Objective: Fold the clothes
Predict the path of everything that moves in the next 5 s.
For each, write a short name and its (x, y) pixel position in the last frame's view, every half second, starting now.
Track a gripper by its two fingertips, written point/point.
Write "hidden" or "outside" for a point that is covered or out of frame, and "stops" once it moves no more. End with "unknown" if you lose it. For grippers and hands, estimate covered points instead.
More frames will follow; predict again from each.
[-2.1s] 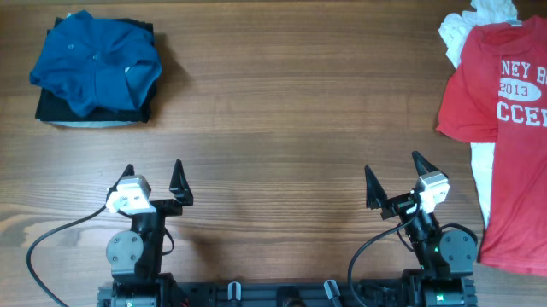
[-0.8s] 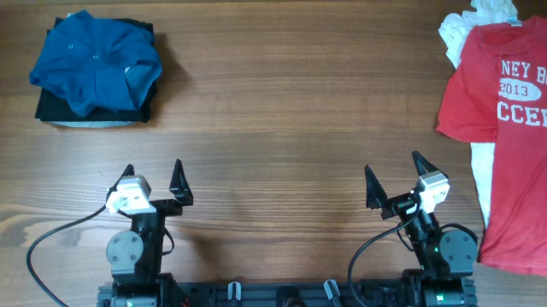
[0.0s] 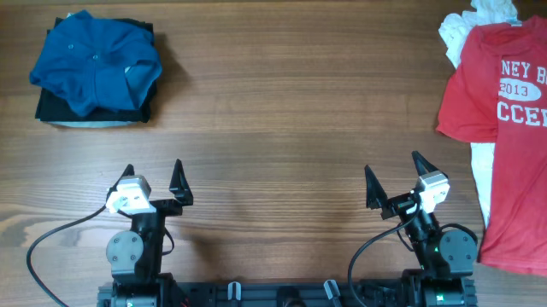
red t-shirt: (509, 136) (509, 136) (509, 136) (509, 136) (509, 136) (509, 136) (509, 136) (509, 136) (509, 134) (503, 138) (483, 135)
white garment: (499, 128) (499, 128) (499, 128) (499, 128) (499, 128) (499, 128) (499, 128) (499, 128) (497, 128) (492, 129) (485, 130)
robot's left gripper: (132, 165)/(177, 161) (132, 165)/(177, 161) (132, 165)/(177, 161) (136, 161)/(181, 160) (152, 143)/(197, 150) (164, 118)/(203, 112) (202, 119)/(236, 117) (233, 122)/(270, 129) (244, 119)/(257, 122) (234, 100)/(245, 102) (230, 96)/(242, 98)
robot's right gripper: (369, 168)/(412, 153) (369, 168)/(412, 153) (369, 168)/(412, 153) (371, 166)/(415, 151) (382, 126)/(430, 109) (361, 55)/(399, 52) (399, 97)/(427, 109) (433, 106)/(458, 123) (444, 117)/(445, 118) (439, 77)/(439, 77) (488, 8)/(488, 8)

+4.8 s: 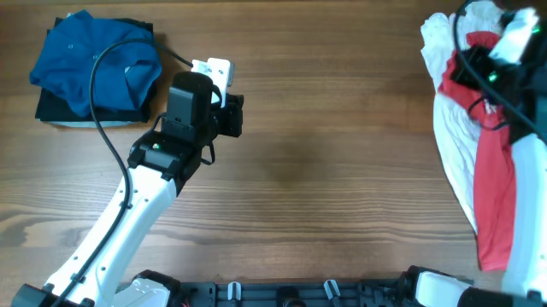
red t-shirt: (493, 147) (443, 126) (317, 137) (277, 149) (265, 153) (265, 153) (268, 118) (255, 117) (232, 145) (213, 164) (209, 150)
robot's left gripper: (230, 96)/(242, 98) (222, 89)/(236, 91) (175, 93)/(192, 94) (178, 103)/(199, 104) (222, 107)/(244, 115) (239, 110)/(239, 110) (182, 42)/(182, 42) (158, 55)/(158, 55) (130, 72)/(130, 72) (144, 34)/(144, 34) (120, 12)/(120, 12)
robot's right gripper: (459, 53)/(459, 53) (436, 4)/(436, 4) (291, 49)/(291, 49) (270, 52)/(271, 51) (270, 63)/(270, 63) (272, 64)/(273, 64) (340, 39)/(340, 39) (453, 35)/(454, 35) (494, 48)/(494, 48) (344, 73)/(353, 70) (296, 166)/(306, 161)

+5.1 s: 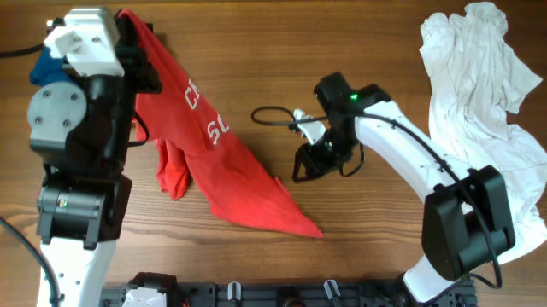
red t-shirt: (209, 147) (209, 148) (219, 149) (221, 154) (225, 151) (228, 147) (237, 145) (242, 148) (247, 151) (245, 152) (241, 151)
robot's left gripper: (125, 12)/(125, 12) (134, 16)/(134, 16) (141, 35)/(141, 35) (146, 50)/(146, 50) (146, 50)/(146, 50) (146, 51)/(146, 51) (135, 54)/(135, 54) (99, 97)/(99, 97) (131, 95)/(131, 95) (133, 89)/(133, 89) (133, 87)/(133, 87)
robot's right gripper: (295, 180)/(306, 175) (294, 221)/(306, 215) (332, 153)/(332, 153) (329, 156)/(341, 154) (253, 197)/(275, 178) (270, 201)/(280, 191) (333, 173)/(334, 173) (354, 175)/(354, 175) (369, 152)/(384, 154) (323, 143)/(344, 138) (318, 170)/(339, 165)

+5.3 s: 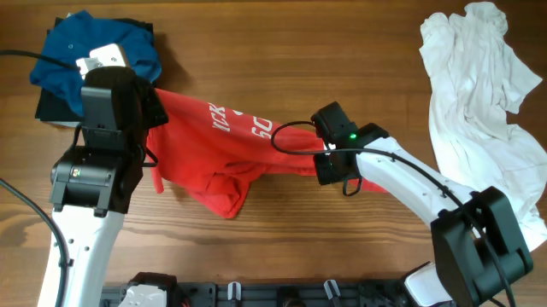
red t-shirt: (239, 151) (237, 149) (246, 138) (231, 141) (178, 169) (175, 168) (175, 168) (176, 165) (202, 136) (247, 129) (259, 136)
robot's left gripper: (132, 87)/(133, 87) (132, 87)/(133, 86) (131, 86)/(131, 86) (64, 101)/(64, 101) (97, 92)/(97, 92) (99, 91)/(99, 91) (100, 91)/(100, 91) (103, 90)/(103, 90) (100, 82)/(100, 82) (89, 71)/(89, 71) (101, 83)/(101, 83)
robot's right gripper: (323, 175)/(340, 171) (337, 157)/(338, 157) (377, 119)/(378, 119) (458, 111)/(459, 111) (342, 125)/(365, 123) (262, 163)/(282, 151) (249, 157)/(262, 139) (250, 162)/(258, 150) (297, 90)/(297, 90) (443, 93)/(444, 93) (427, 122)/(428, 122)

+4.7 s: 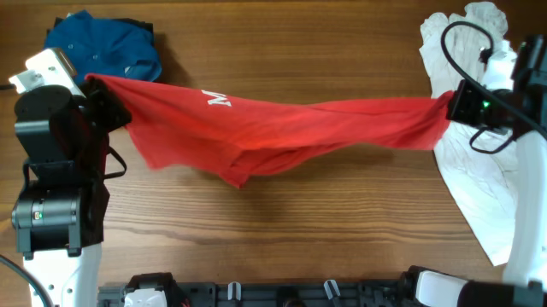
red t-shirt: (263, 129) (258, 140) (256, 143) (253, 144) (252, 144) (264, 128) (254, 172) (268, 200) (290, 166) (291, 140) (288, 140)
robot's left gripper: (92, 78)/(92, 78) (107, 85)/(107, 85) (111, 87)/(111, 87) (112, 87)/(112, 87) (112, 87)/(112, 87) (103, 79)/(103, 79) (43, 111)/(43, 111) (34, 126)/(34, 126) (119, 50)/(119, 50) (161, 33)/(161, 33) (150, 28)/(185, 15)
robot's right gripper: (450, 104)/(451, 105) (419, 127)/(420, 128) (400, 115)/(419, 120) (387, 115)/(409, 120) (391, 118)/(391, 118) (435, 82)/(435, 82) (527, 119)/(528, 119) outside (490, 57)/(490, 57) (425, 30)/(426, 30) (395, 14)/(431, 22)

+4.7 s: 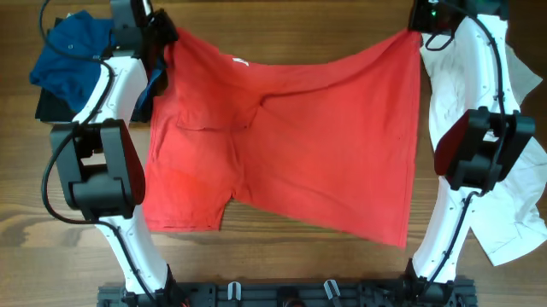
robot's left gripper: (165, 19)/(166, 19) (139, 53)/(176, 38) (164, 97)/(181, 93) (180, 114)/(187, 112) (178, 122)/(187, 120) (183, 120)/(183, 120) (180, 99)/(180, 99) (179, 83)/(179, 83) (177, 9)/(177, 9) outside outside
robot's right gripper: (415, 17)/(415, 17) (396, 30)/(433, 40) (393, 52)/(428, 63) (393, 51)/(428, 62) (393, 52)/(428, 62) (393, 52)/(428, 62) (393, 51)/(428, 61) (391, 43)/(421, 51) (385, 31)/(414, 38) (384, 38)/(410, 44) (387, 40)/(410, 46)

